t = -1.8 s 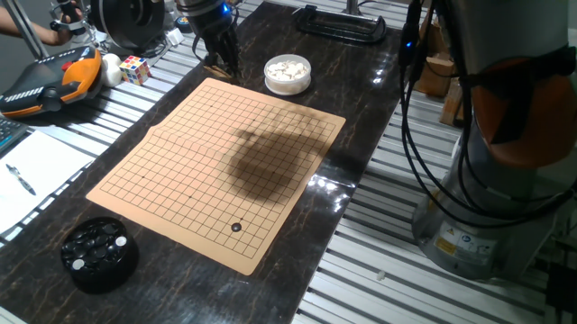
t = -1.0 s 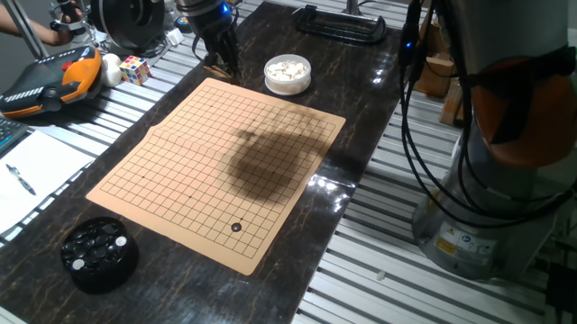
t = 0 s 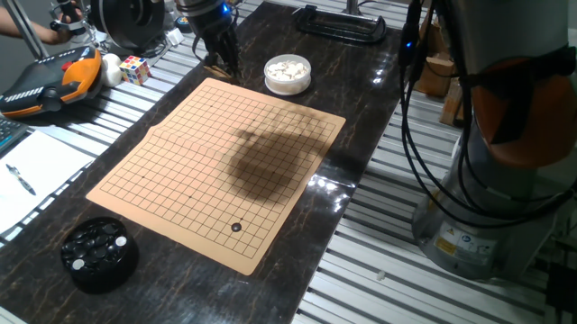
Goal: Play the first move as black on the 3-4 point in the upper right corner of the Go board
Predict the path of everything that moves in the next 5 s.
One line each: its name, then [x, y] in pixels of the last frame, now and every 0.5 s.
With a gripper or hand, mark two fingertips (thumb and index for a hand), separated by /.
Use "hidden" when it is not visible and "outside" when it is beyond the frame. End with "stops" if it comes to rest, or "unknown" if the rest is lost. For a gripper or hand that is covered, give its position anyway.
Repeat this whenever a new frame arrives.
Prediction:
human hand: [67, 20]/[77, 12] [63, 12]/[75, 5] outside outside outside outside [25, 4]/[38, 1] outside outside outside outside
gripper: [237, 81]/[237, 81] [237, 81]/[237, 81] [237, 81]/[237, 81] [232, 83]/[232, 83] [197, 82]/[197, 82] [180, 97]/[180, 97] [165, 114]/[165, 114] [148, 132]/[148, 132] [145, 135]/[145, 135] [128, 151]/[128, 151] [111, 180]/[111, 180]

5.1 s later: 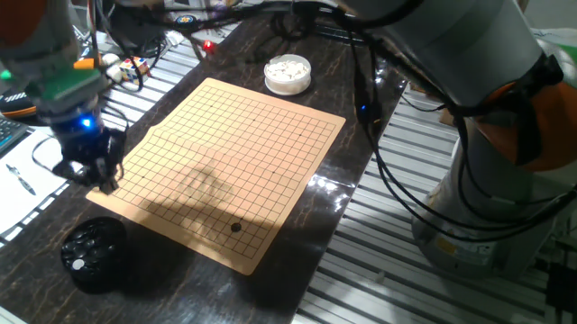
gripper: [110, 185]/[110, 185] [107, 197]/[107, 197] [108, 198]/[108, 198] [89, 223]/[97, 218] [81, 234]/[95, 225] [86, 244]/[103, 232] [87, 253]/[105, 240] [90, 258]/[108, 245] [91, 261]/[109, 248] [94, 261]/[108, 250] [97, 258]/[105, 252]

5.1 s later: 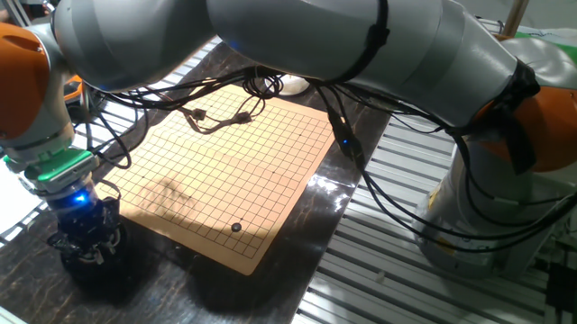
black Go stone: [105, 252] [105, 252] [105, 252] [103, 245] [105, 223] [122, 198] [148, 181] [157, 176] [161, 172] [164, 169] [164, 169]
gripper: [97, 258]/[104, 252] [96, 254]/[103, 248] [97, 253]/[102, 249] [97, 247]/[98, 246] [102, 219]/[103, 218] [122, 194]/[124, 193] [148, 179]/[149, 178] [164, 167]/[165, 166] stops

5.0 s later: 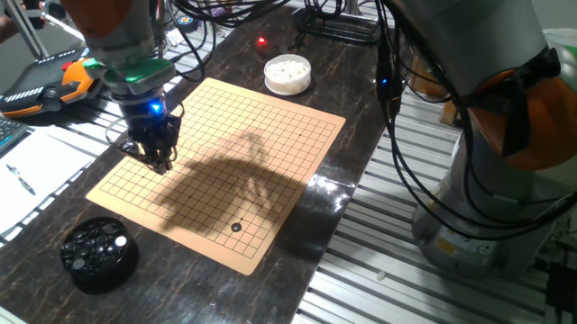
black Go stone: [164, 169] [170, 152] [184, 135] [204, 120] [222, 105] [236, 91] [244, 83] [246, 82] [257, 83] [263, 88] [269, 94]
human hand: [27, 14]/[41, 5] [29, 9]/[41, 3] [38, 4]/[50, 1] outside outside outside outside [28, 7]/[40, 2] [32, 9]/[44, 2] [36, 9]/[50, 2] [41, 10]/[56, 3]
gripper: [163, 168]/[164, 168] [169, 154]/[170, 153] [182, 135]/[183, 135] [204, 121]/[205, 120] [223, 106]/[224, 105] [236, 92]/[237, 92] [243, 84]/[244, 83] [243, 84]/[244, 84] [256, 84]/[257, 83] [270, 93]/[270, 92] [275, 99]/[275, 98]

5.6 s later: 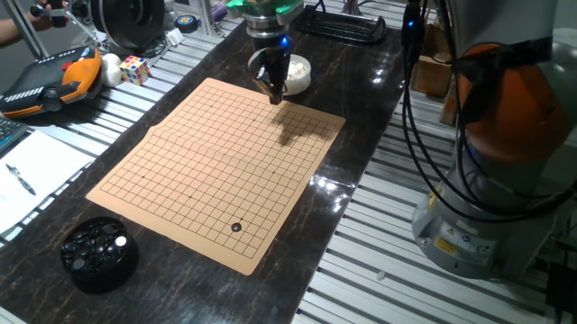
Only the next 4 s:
black Go stone: [276, 101] [275, 103] [274, 103] [274, 103] [274, 103] [277, 106] [283, 113] [289, 117] [291, 118]
human hand: [47, 11]/[64, 4] [43, 12]/[61, 5] [34, 11]/[51, 5] [26, 12]/[41, 5] [20, 8]/[35, 2] [22, 8]/[38, 2] [28, 9]/[45, 3] [34, 9]/[52, 3] [35, 10]/[53, 4]
gripper: [275, 103]/[276, 102] [274, 105]/[275, 105] [274, 105]/[275, 105] [274, 105]/[274, 105] [274, 105]/[275, 104] [274, 106]/[275, 105] [281, 114]/[282, 113] [288, 119]/[289, 119] [290, 120]/[290, 119]

